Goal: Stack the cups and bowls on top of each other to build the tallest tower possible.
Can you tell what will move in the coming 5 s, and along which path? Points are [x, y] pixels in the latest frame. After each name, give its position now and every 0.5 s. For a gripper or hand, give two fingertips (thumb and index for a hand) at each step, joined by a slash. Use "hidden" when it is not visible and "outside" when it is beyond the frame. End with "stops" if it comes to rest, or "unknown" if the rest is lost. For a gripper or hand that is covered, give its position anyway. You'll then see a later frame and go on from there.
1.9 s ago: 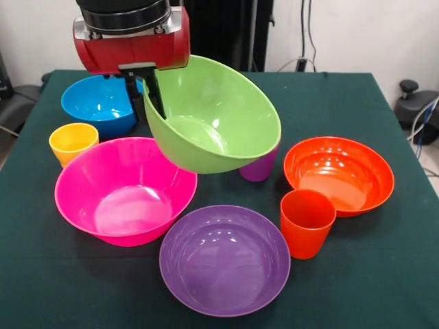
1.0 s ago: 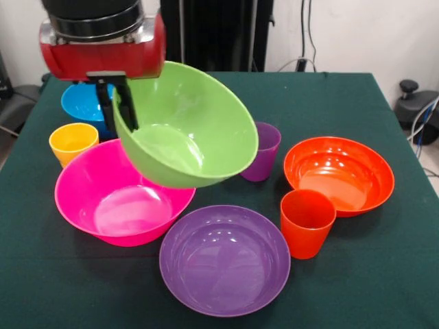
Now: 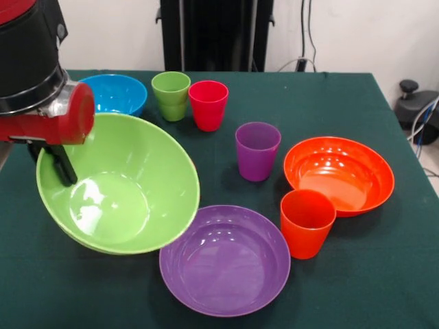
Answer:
green bowl: [118, 184] [130, 178] [115, 142] [103, 116] [85, 101] [87, 100] [123, 111] [166, 122] [156, 141] [53, 146] [12, 106]
gripper: [59, 192]/[59, 192] [71, 186]/[71, 186] [57, 146]/[57, 146] [37, 121]/[37, 121] [17, 105]/[17, 105] [11, 103]/[11, 103] [56, 119]/[56, 119] [101, 128]/[101, 128] [81, 148]/[81, 148] outside outside

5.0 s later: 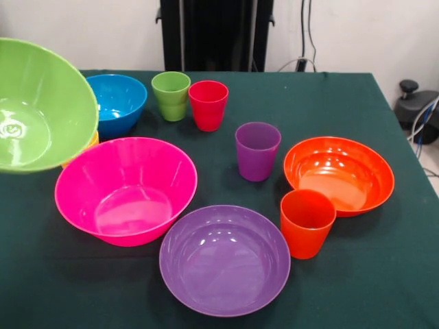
green bowl: [12, 106] [33, 88] [73, 95] [107, 106] [119, 126] [120, 149] [131, 165] [132, 165] [132, 184] [133, 194] [132, 195]
human hand: outside outside outside outside outside outside outside outside [434, 51]/[430, 59] [405, 90]/[400, 84] [403, 89]/[399, 85]
gripper: outside outside [15, 90]/[15, 90] [52, 110]/[52, 110] [62, 130]/[62, 130] [66, 158]/[66, 158] [80, 171]/[80, 171] [80, 171]/[80, 171] [81, 174]/[75, 174] [94, 176]/[62, 172] [92, 174]/[59, 169]

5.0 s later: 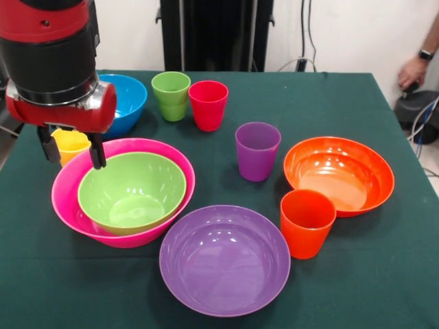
human hand: [403, 89]/[399, 85] [402, 89]/[398, 85] [400, 91]/[396, 86] [403, 90]/[399, 86] [437, 81]/[432, 78] [438, 51]/[434, 45] outside outside outside outside outside
gripper: [92, 173]/[59, 169] [97, 161]/[61, 157] [144, 162]/[107, 158] [186, 181]/[150, 179] [211, 203]/[178, 198] [229, 204]/[197, 198] [242, 185]/[208, 178] [245, 181]/[211, 174] [242, 201]/[208, 195] [246, 221]/[213, 222] [267, 223]/[236, 226]

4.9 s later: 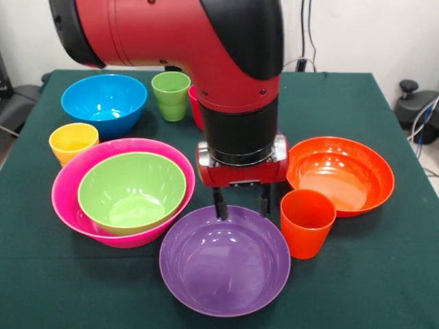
gripper: [264, 224]/[232, 226] [275, 215]/[245, 218] [270, 188]/[241, 186] [242, 179]/[213, 172] [215, 175]/[190, 162] [210, 184]/[191, 165] [205, 195]/[191, 176] [218, 208]/[205, 189] [248, 212]/[234, 193] [259, 211]/[244, 193] [227, 221]/[215, 202]

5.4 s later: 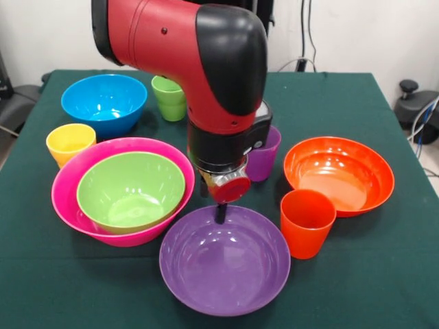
shallow purple bowl: [224, 260] [220, 256] [219, 257] [219, 259] [218, 268] [217, 277] [217, 280] [219, 276] [233, 253] [245, 222] [245, 181]
gripper: [215, 227]/[204, 208] [225, 229]/[214, 209] [232, 229]/[220, 209] [221, 243]/[209, 223] [215, 257]/[203, 237] [198, 260]/[194, 252] [196, 263]/[192, 256] [201, 257]/[198, 251] [213, 216]/[213, 216] [217, 189]/[217, 189] [226, 147]/[226, 147]

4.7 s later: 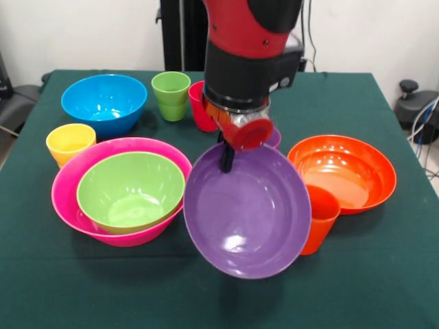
shallow purple bowl: [248, 209] [243, 162] [184, 129] [83, 125] [61, 133] [77, 145] [88, 152] [97, 154] [114, 151] [125, 149] [126, 149]
gripper: [219, 176]/[219, 176] [230, 123]/[230, 123] [162, 91]/[162, 91] [57, 87]/[57, 87] [54, 97]/[54, 97] [67, 111]/[67, 111] [75, 117]/[75, 117] [84, 120]/[84, 120] [101, 121]/[101, 121] [114, 118]/[114, 118] [113, 120]/[113, 120]

